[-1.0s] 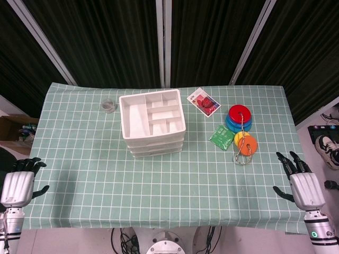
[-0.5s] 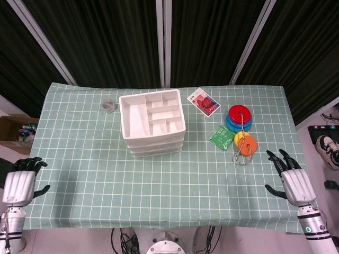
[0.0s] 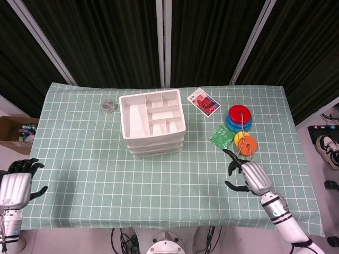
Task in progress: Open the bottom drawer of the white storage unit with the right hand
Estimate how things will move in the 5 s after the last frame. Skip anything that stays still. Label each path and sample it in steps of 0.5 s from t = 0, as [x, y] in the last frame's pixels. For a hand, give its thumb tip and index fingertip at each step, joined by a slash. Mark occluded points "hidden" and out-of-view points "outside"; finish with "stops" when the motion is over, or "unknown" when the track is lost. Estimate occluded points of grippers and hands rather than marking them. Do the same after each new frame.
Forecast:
clear plastic drawer: [154, 138] [154, 138] [154, 138] [153, 137] [153, 138] [153, 146] [154, 147] [154, 147] [154, 151] [156, 158] [156, 160]
light blue block: hidden hidden hidden hidden hidden [154, 146] [154, 146] [154, 146] [155, 149] [156, 156] [156, 159]
small white die: hidden hidden hidden hidden hidden [135, 153] [135, 153] [135, 153] [136, 158] [137, 165] [137, 168]
green and white tube: hidden hidden hidden hidden hidden hidden hidden hidden [133, 148] [133, 155] [133, 158]
small beaded metal piece: hidden hidden hidden hidden hidden [168, 156] [168, 156] [168, 156] [169, 160] [170, 167] [171, 170]
left robot hand: [47, 187]/[44, 166] [43, 186]/[40, 165] [40, 185]/[36, 165] [39, 185]/[34, 165] [38, 186]/[33, 166] stops
right robot hand: [225, 182]/[223, 150] [174, 179]/[169, 153] [158, 172]/[154, 151] [152, 168]/[147, 149] [153, 171]/[146, 151] [156, 185]/[150, 160] [165, 193]/[155, 166] [172, 175]/[165, 149] [175, 179]/[165, 161] [179, 186]/[169, 163] [181, 186]/[164, 161]

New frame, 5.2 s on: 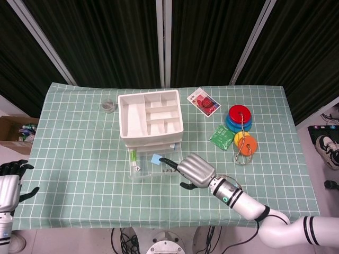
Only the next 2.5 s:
light blue block: [156, 159] hidden hidden hidden [206, 159] hidden
right robot hand: [180, 184]/[159, 159] [151, 163]/[141, 152] [151, 162]/[143, 157] [165, 160]/[158, 152] [206, 164]/[198, 154] [203, 171]/[193, 158]

